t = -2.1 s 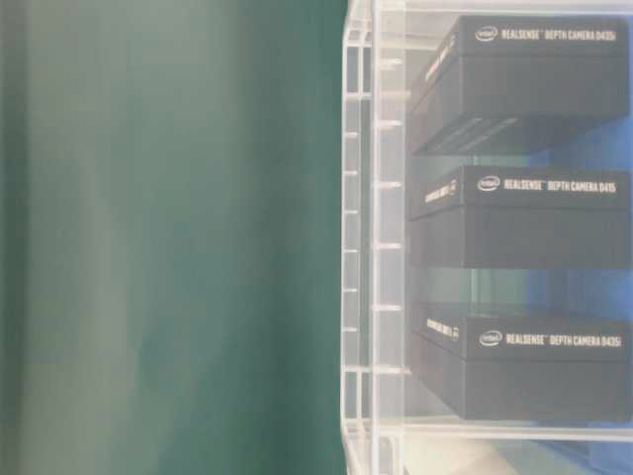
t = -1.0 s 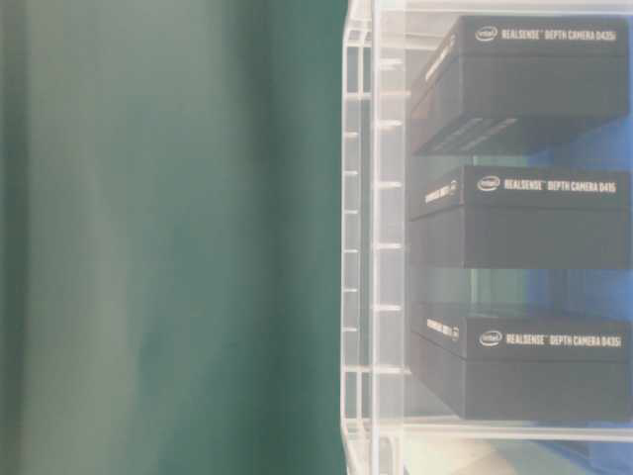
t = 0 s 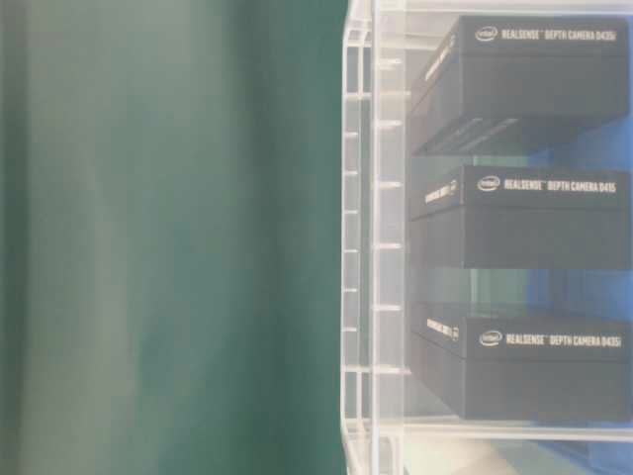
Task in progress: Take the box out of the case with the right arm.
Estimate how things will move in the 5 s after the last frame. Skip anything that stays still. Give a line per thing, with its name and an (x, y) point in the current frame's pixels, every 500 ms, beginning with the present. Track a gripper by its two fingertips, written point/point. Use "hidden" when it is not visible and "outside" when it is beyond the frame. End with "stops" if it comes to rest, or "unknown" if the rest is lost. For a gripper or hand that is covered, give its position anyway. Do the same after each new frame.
robot's right gripper: outside outside outside outside outside outside outside outside outside (279, 108)/outside (287, 250)/(299, 130)

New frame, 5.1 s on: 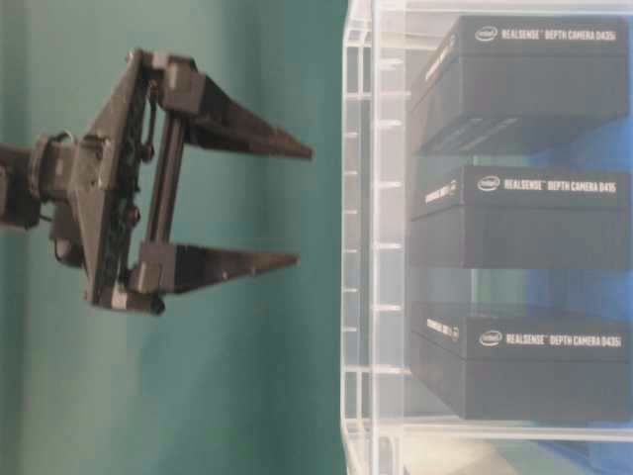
robot's right gripper: (289, 263)/(302, 144) (297, 300)/(315, 182) (300, 290)/(315, 172) (300, 289)/(315, 171) (300, 288)/(315, 171) (309, 290)/(322, 172) (355, 292)/(361, 175) (422, 280)/(425, 164) (482, 286)/(484, 168) (481, 279)/(485, 175) (483, 265)/(486, 181)

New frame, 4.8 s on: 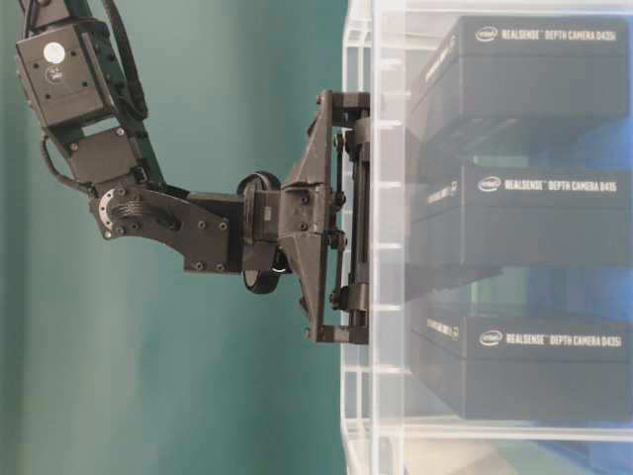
black RealSense D415 box: (519, 217) (496, 212) (382, 215) (242, 214) (210, 212) (210, 211) (210, 211) (210, 210) (202, 209) (188, 207) (174, 206)
robot's right gripper: (482, 269)/(485, 184) (462, 264)/(463, 180) (343, 264)/(341, 181) (208, 263)/(209, 178) (200, 261)/(200, 176) (200, 260)/(200, 176) (200, 259)/(200, 175) (200, 259)/(200, 175) (200, 259)/(200, 175) (199, 260)/(199, 175) (182, 263)/(181, 162)

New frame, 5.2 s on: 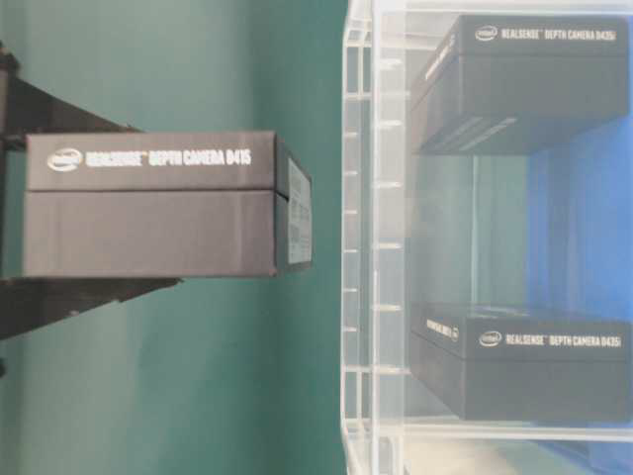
black RealSense D415 box: (167, 205) (176, 176) (185, 147) (232, 127) (435, 141) (600, 155) (604, 166) (607, 174) stops
robot's right gripper: (165, 266)/(166, 151) (121, 244)/(127, 88) (124, 235)/(128, 80) (260, 250)/(262, 93) (537, 260)/(546, 99) outside outside outside (498, 263)/(520, 46) (357, 242)/(366, 34) (306, 39)/outside

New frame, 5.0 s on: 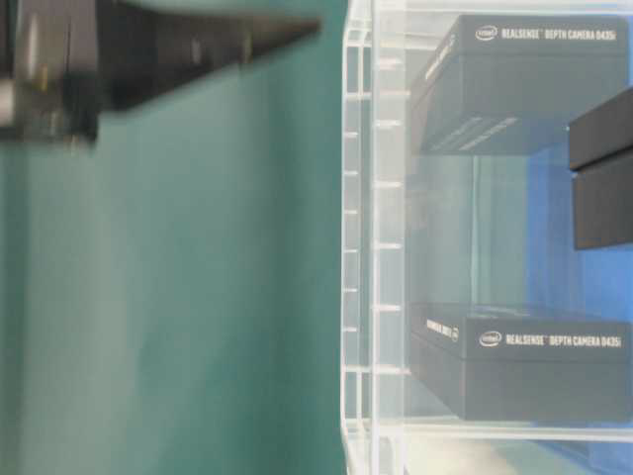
robot's right gripper: (306, 39)/outside outside outside outside outside outside (280, 160)/(294, 51) (289, 356)/(311, 244) (312, 409)/(335, 291) (312, 410)/(336, 286) (309, 417)/(335, 294)

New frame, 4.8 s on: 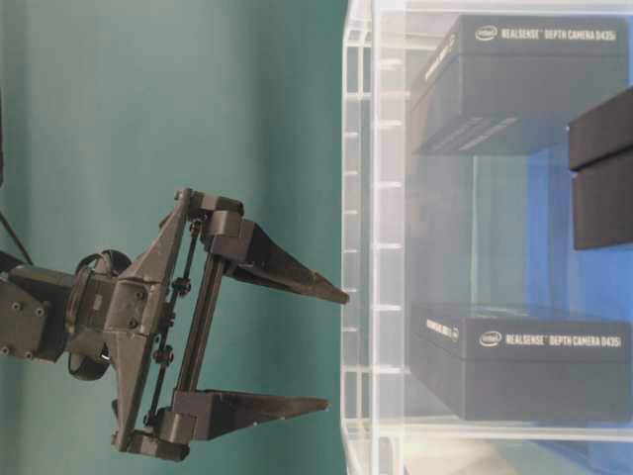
black RealSense D435i box: (518, 360) (518, 360) (518, 360) (518, 360) (518, 360) (518, 361) (517, 363) (517, 360) (517, 352) (477, 340) (308, 342)
robot's right gripper: (312, 410)/(336, 287) (308, 419)/(335, 296) (318, 420)/(344, 297) (318, 420)/(344, 297) (365, 419)/(383, 296) (434, 416)/(446, 294) (467, 420)/(478, 299) (472, 391)/(480, 303) (473, 387)/(479, 299) (424, 376)/(427, 287) (262, 375)/(268, 285)

